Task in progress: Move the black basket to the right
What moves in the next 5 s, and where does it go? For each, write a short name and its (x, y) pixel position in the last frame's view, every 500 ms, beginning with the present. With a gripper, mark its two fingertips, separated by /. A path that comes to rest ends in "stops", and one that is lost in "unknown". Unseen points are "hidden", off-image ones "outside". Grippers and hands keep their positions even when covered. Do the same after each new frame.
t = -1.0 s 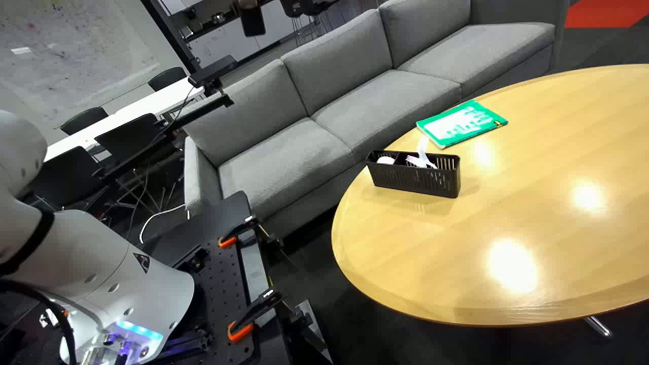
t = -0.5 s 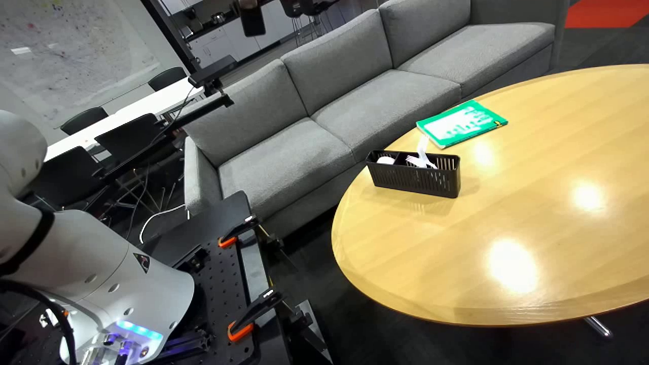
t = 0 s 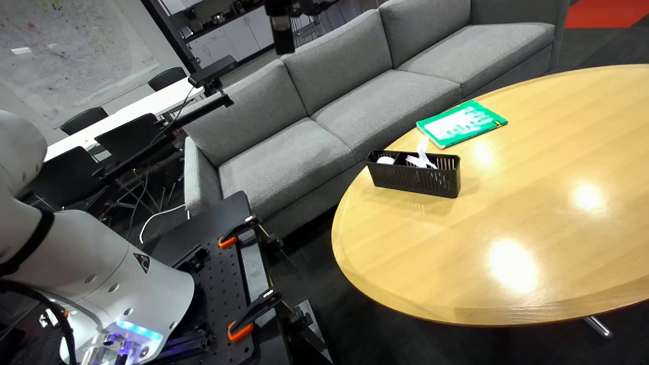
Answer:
gripper: (288, 51)/(282, 37) (373, 96)/(367, 72) (402, 138)/(403, 113) (403, 147)/(405, 122) (431, 153)/(434, 125) (435, 173)/(438, 146) (432, 184)/(435, 159) (435, 188)/(437, 164) (439, 185)/(440, 175) (438, 179)/(438, 178) (444, 177)/(445, 175)

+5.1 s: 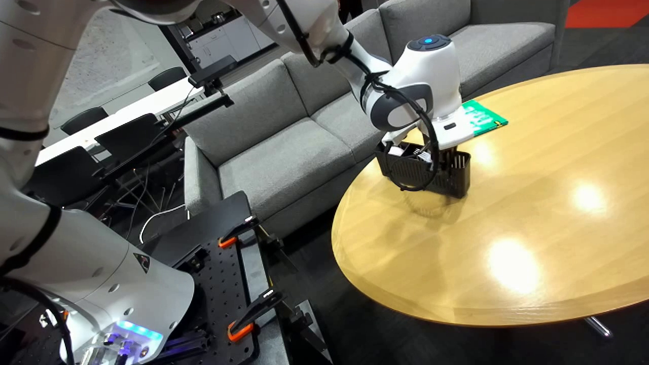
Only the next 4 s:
black cutlery basket: (423, 168) (446, 183) (455, 225) (448, 231) (440, 237) stops
gripper: (447, 177)/(447, 175) (460, 200)/(461, 199) (454, 246)/(456, 246) (444, 258)/(446, 257) (432, 263)/(435, 263) (426, 268)/(433, 267) (418, 260)/(451, 252) (398, 240)/(443, 220) (377, 202)/(417, 164)

